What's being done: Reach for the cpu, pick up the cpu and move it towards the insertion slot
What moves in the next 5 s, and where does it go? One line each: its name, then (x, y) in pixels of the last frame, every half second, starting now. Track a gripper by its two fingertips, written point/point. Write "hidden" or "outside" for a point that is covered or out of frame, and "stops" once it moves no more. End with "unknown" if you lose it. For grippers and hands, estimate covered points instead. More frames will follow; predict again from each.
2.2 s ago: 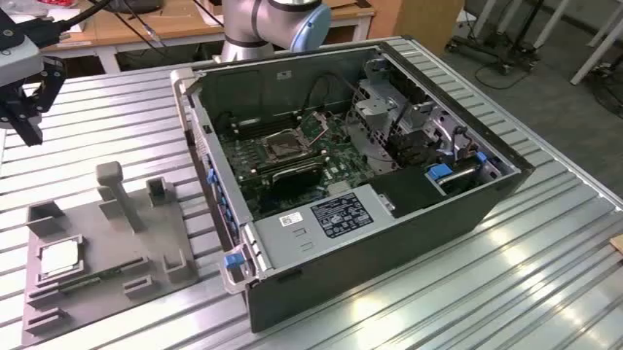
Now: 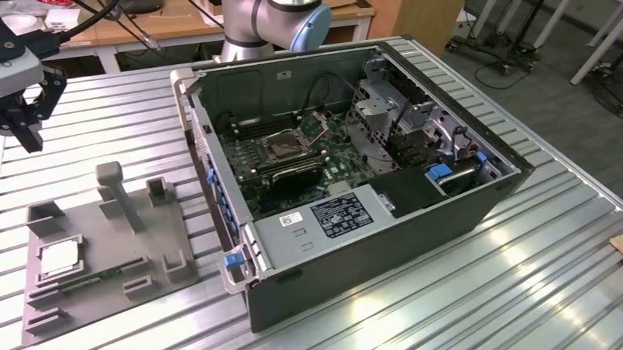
robot gripper: (31, 152)/(39, 150) (31, 152)/(39, 150) (33, 155)/(41, 153) (36, 159)/(43, 157) (37, 162)/(45, 160) (38, 162)/(46, 160) (40, 165)/(48, 163) (41, 168)/(49, 166) stops

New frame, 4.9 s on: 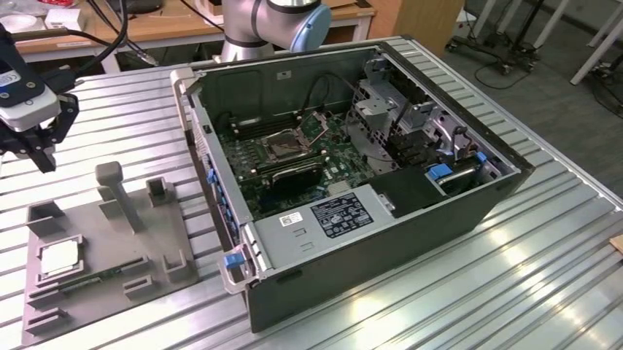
robot gripper: (44, 172)/(52, 170) (45, 174)/(52, 172) (46, 177)/(54, 175) (46, 179)/(54, 177) (45, 181)/(53, 179) (42, 184)/(50, 182) (38, 189)/(46, 187) (34, 194)/(42, 192) (31, 201)/(39, 199) (30, 207)/(37, 205) (28, 212)/(36, 210)

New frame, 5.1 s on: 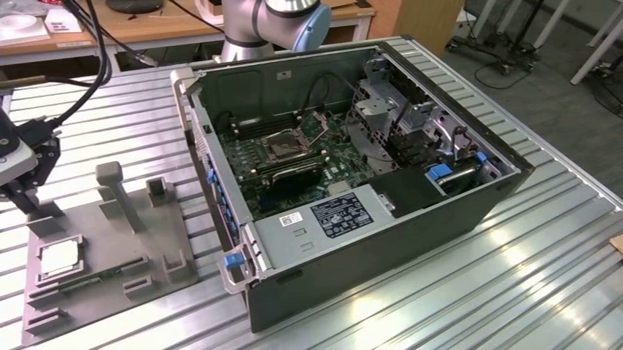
robot gripper: (28, 213)/(36, 211) (28, 217)/(35, 215) (27, 221)/(35, 218) (27, 224)/(34, 222) (26, 228)/(34, 225) (27, 230)/(35, 227) (28, 231)/(36, 228) (28, 231)/(36, 228) (30, 235)/(38, 232) (31, 238)/(39, 235) (33, 241)/(41, 238)

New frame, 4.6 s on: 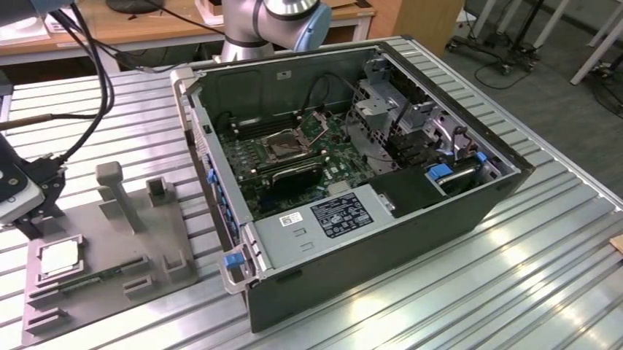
robot gripper: (32, 239)/(40, 236) (34, 241)/(41, 238) (36, 244)/(44, 241) (38, 246)/(46, 243) (38, 247)/(46, 244) (38, 247)/(46, 244) (39, 248)/(47, 245) stops

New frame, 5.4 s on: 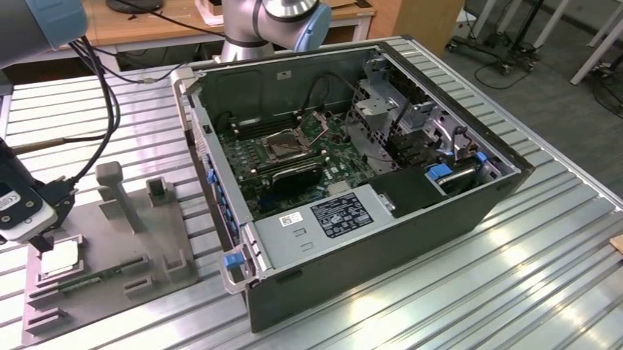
robot gripper: (43, 252)/(51, 249) (43, 252)/(51, 249) (44, 252)/(51, 250) (45, 254)/(52, 251) (46, 255)/(54, 252) (46, 255)/(54, 252) (45, 255)/(54, 252) (43, 255)/(57, 251) (34, 258)/(65, 248) (24, 261)/(73, 245) (17, 261)/(77, 243)

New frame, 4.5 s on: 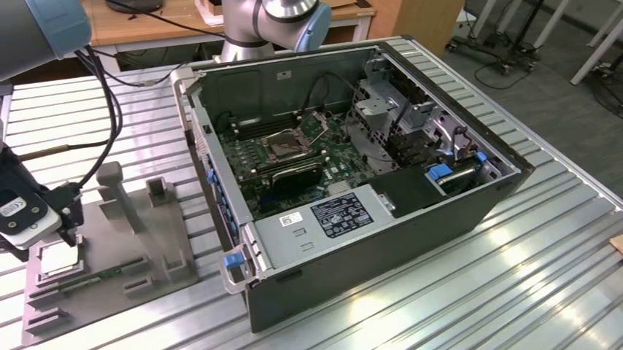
robot gripper: (24, 261)/(73, 245) (17, 261)/(77, 243) (16, 263)/(80, 243) (18, 264)/(82, 245) (20, 266)/(83, 247) (22, 268)/(85, 248) (25, 269)/(86, 250) (26, 270)/(88, 251) stops

